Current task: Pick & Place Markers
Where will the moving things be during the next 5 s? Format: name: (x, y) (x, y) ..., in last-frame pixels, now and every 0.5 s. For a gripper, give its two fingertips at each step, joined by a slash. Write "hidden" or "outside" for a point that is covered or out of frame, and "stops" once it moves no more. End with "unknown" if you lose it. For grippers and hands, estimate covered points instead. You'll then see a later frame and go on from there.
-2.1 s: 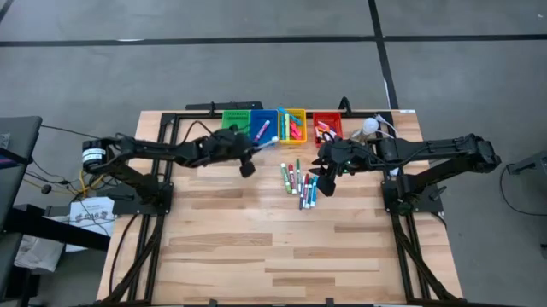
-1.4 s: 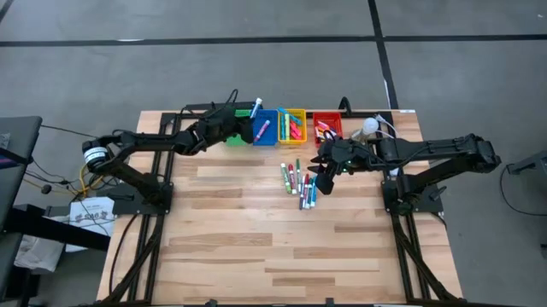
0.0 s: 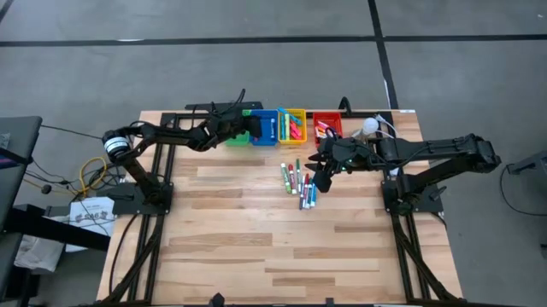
robot's left gripper: (257, 117)/(261, 118) (267, 128)/(269, 131) (281, 161)/(281, 166) (267, 157)/(268, 161) (246, 154)/(247, 158) (236, 162)/(237, 167) (235, 166)/(236, 171) stops
robot's right gripper: (305, 166)/(308, 160) (305, 166)/(308, 160) (305, 166)/(308, 160) (299, 174)/(302, 168) (294, 175)/(297, 170) (286, 172)/(290, 169) (281, 175)/(286, 174) (280, 170)/(285, 168) (302, 175)/(307, 172) (320, 189)/(323, 189) (314, 194)/(318, 194)

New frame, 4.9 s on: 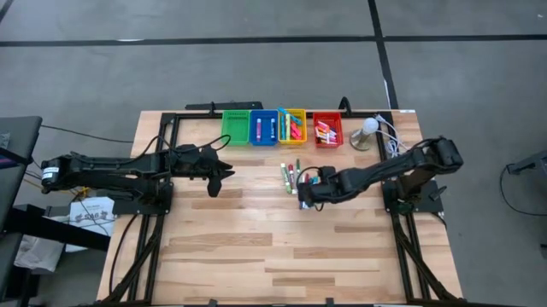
light blue marker: (314, 191) (314, 191) (316, 192) (317, 193) (318, 192) (310, 182) (291, 166) (276, 163) (273, 166) stops
robot's left gripper: (233, 168)/(235, 173) (233, 168)/(235, 173) (233, 168)/(235, 173) (233, 168)/(235, 173) (233, 168)/(235, 173) (235, 169)/(236, 173) (244, 163)/(243, 167) (257, 178)/(254, 181) (259, 169)/(257, 172) (266, 157)/(262, 166) (279, 159)/(275, 169)
robot's right gripper: (315, 193)/(317, 193) (311, 192)/(320, 192) (313, 193)/(321, 192) (315, 195)/(322, 195) (320, 198)/(323, 198) (310, 186)/(313, 186) (284, 164)/(286, 163) (272, 165)/(274, 164) stops

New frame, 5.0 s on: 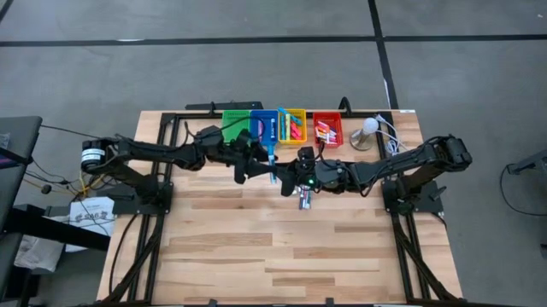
light blue marker: (272, 164) (271, 164) (268, 154) (263, 134) (261, 120) (264, 125) (267, 130) stops
robot's left gripper: (279, 159)/(275, 169) (278, 160)/(276, 165) (275, 154)/(274, 156) (261, 120)/(262, 122) (264, 115)/(266, 116) (262, 117)/(266, 119) (264, 125)/(266, 129) (239, 139)/(237, 145) (226, 142)/(223, 149) stops
robot's right gripper: (269, 167)/(270, 166) (269, 168)/(271, 167) (269, 177)/(274, 171) (294, 188)/(303, 182) (303, 191)/(310, 187) (302, 191)/(310, 187) (305, 190)/(314, 187) (307, 191)/(312, 191) (306, 194)/(311, 194) (308, 193)/(312, 192) (314, 195)/(319, 194)

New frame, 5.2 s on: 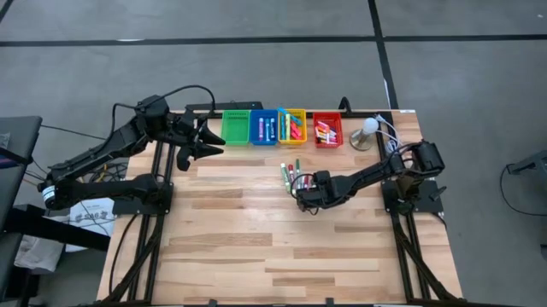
dark teal marker: (309, 192) (309, 192) (302, 187) (282, 169) (270, 159) (263, 154) (256, 149) (255, 147) (255, 146) (256, 148) (256, 143)
robot's left gripper: (226, 144)/(223, 151) (226, 144)/(223, 151) (226, 145)/(223, 151) (228, 141)/(227, 146) (246, 138)/(244, 142) (257, 144)/(255, 148) (258, 142)/(256, 145) (259, 144)/(257, 148) (258, 145)/(257, 148) (258, 145)/(257, 147) (257, 138)/(256, 140)
robot's right gripper: (316, 196)/(320, 195) (318, 197)/(320, 197) (311, 194)/(314, 194) (282, 173)/(285, 172) (262, 153)/(265, 151) (259, 153)/(262, 151) (256, 155)/(259, 153) (255, 153)/(257, 151) (253, 155)/(257, 152) (253, 164)/(262, 156) (266, 185)/(277, 175)

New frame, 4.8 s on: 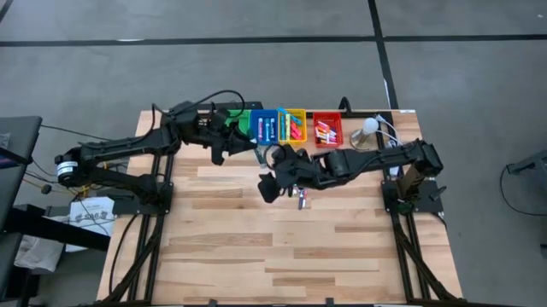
dark teal marker: (257, 150) (254, 133) (253, 125) (252, 119) (260, 119) (264, 124) (264, 128) stops
robot's left gripper: (258, 143)/(257, 145) (254, 126)/(253, 128) (253, 110)/(255, 112) (255, 116)/(256, 118) (262, 110)/(264, 112) (264, 120)/(266, 122) (265, 123)/(268, 126) (261, 120)/(264, 124) (242, 146)/(243, 154) (245, 147)/(246, 156) (246, 141)/(247, 149)
robot's right gripper: (261, 177)/(272, 167) (270, 196)/(281, 187) (270, 194)/(282, 186) (306, 169)/(319, 162) (311, 150)/(323, 142) (305, 157)/(317, 149) (293, 167)/(304, 157) stops

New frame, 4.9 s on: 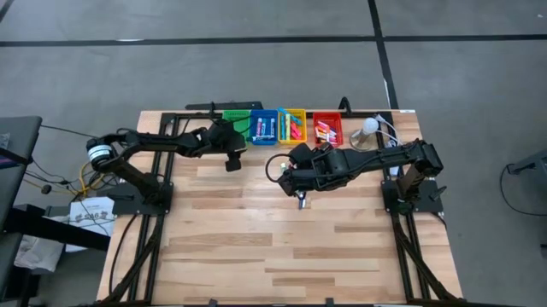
robot's left gripper: (245, 142)/(246, 150) (247, 137)/(248, 145) (245, 129)/(247, 137) (247, 138)/(248, 147) (247, 139)/(247, 147) (250, 136)/(250, 144) (249, 128)/(252, 136) (249, 136)/(252, 143) (243, 155)/(242, 162) (236, 171)/(234, 179) (233, 168)/(231, 175)
robot's right gripper: (292, 167)/(303, 157) (292, 167)/(303, 158) (292, 167)/(303, 158) (292, 167)/(303, 158) (292, 166)/(303, 157) (292, 166)/(303, 157) (292, 164)/(304, 155) (285, 169)/(297, 165) (275, 175)/(284, 173) (276, 170)/(284, 169) (278, 175)/(284, 174)

